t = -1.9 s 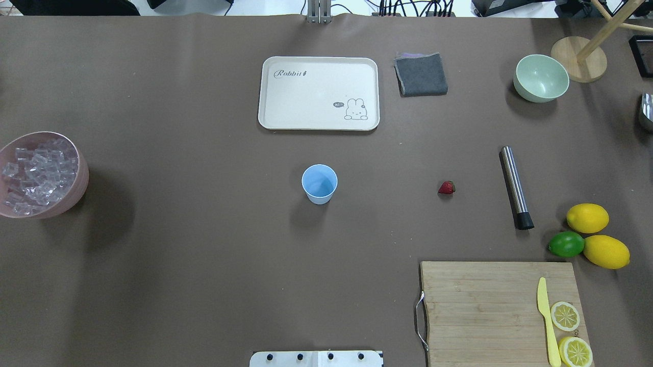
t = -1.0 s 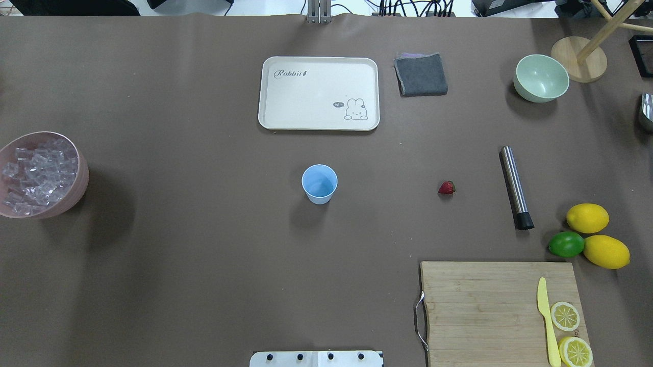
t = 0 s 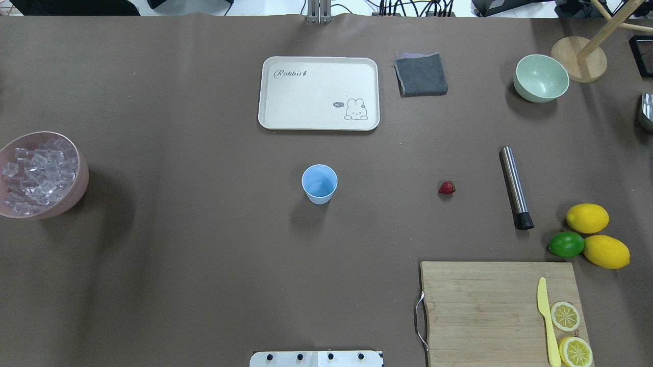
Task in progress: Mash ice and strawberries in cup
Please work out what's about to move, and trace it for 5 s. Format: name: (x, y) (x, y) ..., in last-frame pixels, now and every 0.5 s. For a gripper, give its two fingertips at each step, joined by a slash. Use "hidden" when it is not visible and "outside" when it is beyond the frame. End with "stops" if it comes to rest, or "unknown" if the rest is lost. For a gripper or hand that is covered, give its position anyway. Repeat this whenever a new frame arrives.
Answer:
clear ice cube: (54, 188) (54, 188) (54, 188) (54, 188) (54, 188) (54, 188) (54, 188) (54, 188) (53, 189) (41, 163) (93, 133)
robot's left gripper: outside outside outside outside/(36, 150) (30, 164)/(63, 172) (36, 176)/(56, 182) (36, 182)/(54, 187) (39, 185)/(55, 189) (45, 186)/(53, 188) (31, 164)/(40, 166) (81, 124)/(89, 124)

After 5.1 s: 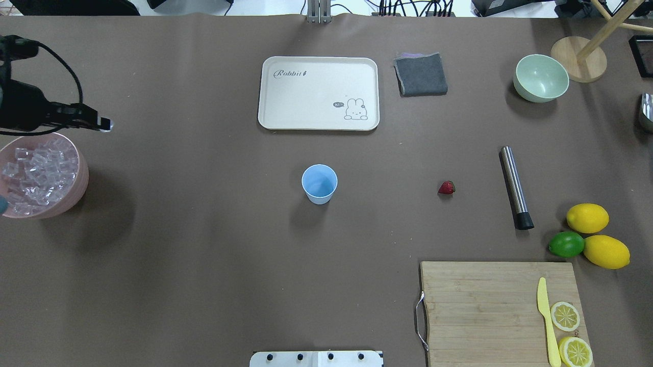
clear ice cube: (108, 125) (212, 150) (288, 161) (317, 170) (318, 184) stops
robot's left gripper: (105, 127)/(112, 126) (207, 152)/(215, 151) (286, 164)/(294, 163) (308, 172)/(317, 169) (300, 177)/(329, 169) (282, 181)/(318, 173) (215, 183)/(256, 184) (105, 162)/(147, 175) (34, 156)/(71, 175) (18, 155)/(52, 174) (19, 157)/(51, 175)

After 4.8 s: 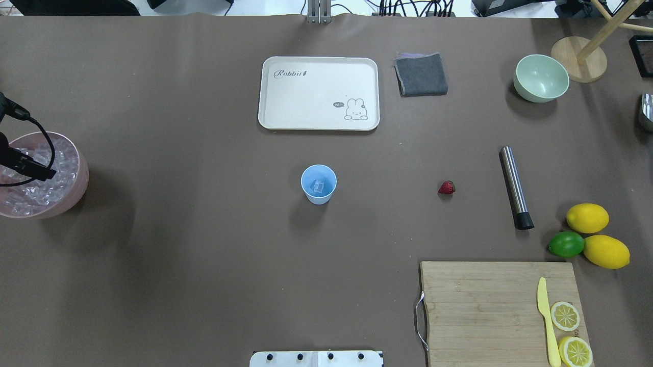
clear ice cube: (47, 172) (47, 172) (47, 172) (47, 172) (45, 170) (41, 162) (52, 145) (59, 134) (68, 123) (99, 118) (159, 123)
robot's left gripper: (19, 156)/(52, 174) (22, 159)/(50, 175) (28, 160)/(50, 173) (32, 160)/(51, 171) (37, 162)/(47, 168) (35, 156)/(44, 161) (46, 139)/(55, 144) (55, 128)/(64, 133) (60, 117)/(70, 121) (74, 107)/(84, 111) (129, 100)/(140, 102)

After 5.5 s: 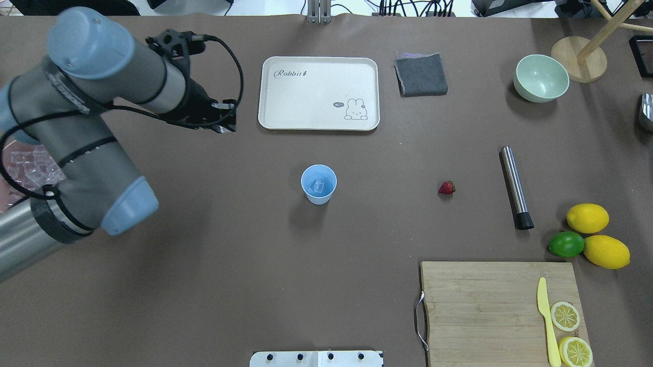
clear ice cube: (222, 128) (296, 153) (322, 172) (319, 179) (315, 186) stops
robot's left gripper: (221, 128)/(232, 127) (289, 160)/(301, 158) (312, 172)/(323, 169) (306, 174)/(329, 169) (272, 179)/(311, 176) (174, 155)/(215, 163) (50, 135)/(88, 153) (10, 151)/(45, 170) outside/(25, 197) outside/(28, 203) (11, 186)/(35, 203)

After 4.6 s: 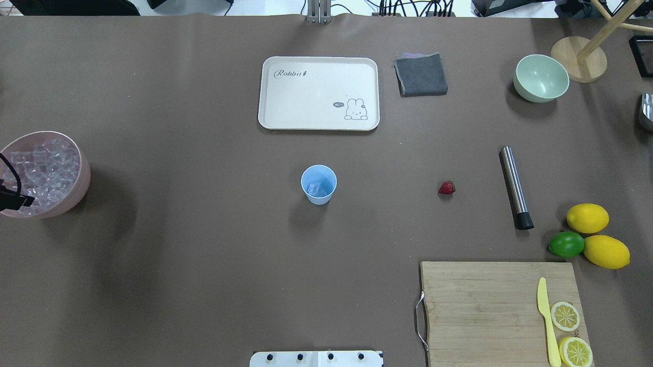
clear ice cube: (23, 208) (23, 208) (23, 208) (23, 208) (24, 208) (24, 209) (24, 205) (22, 196) (38, 176) (70, 147) (118, 132)
robot's left gripper: (0, 185)/(30, 202) (11, 187)/(34, 204) (10, 191)/(30, 208) (9, 193)/(28, 211) (8, 193)/(27, 211) (14, 196)/(27, 207) (14, 196)/(26, 207) (11, 187)/(22, 197) (19, 163)/(32, 172) (58, 139)/(72, 142) (105, 125)/(119, 125)

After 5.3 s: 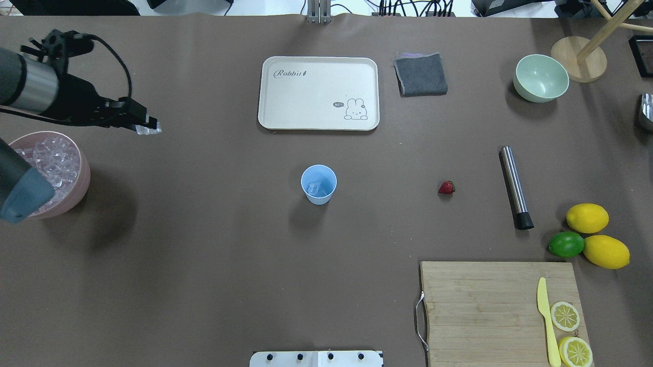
clear ice cube: (149, 128) (232, 148) (287, 167) (313, 179) (318, 182) stops
robot's left gripper: (144, 127)/(158, 125) (223, 146)/(239, 143) (280, 166)/(297, 161) (305, 182)/(322, 177) (307, 183)/(324, 178) (307, 182)/(324, 177) (297, 185)/(331, 175) (284, 188)/(321, 180) (199, 180)/(241, 183) (50, 156)/(91, 170) outside

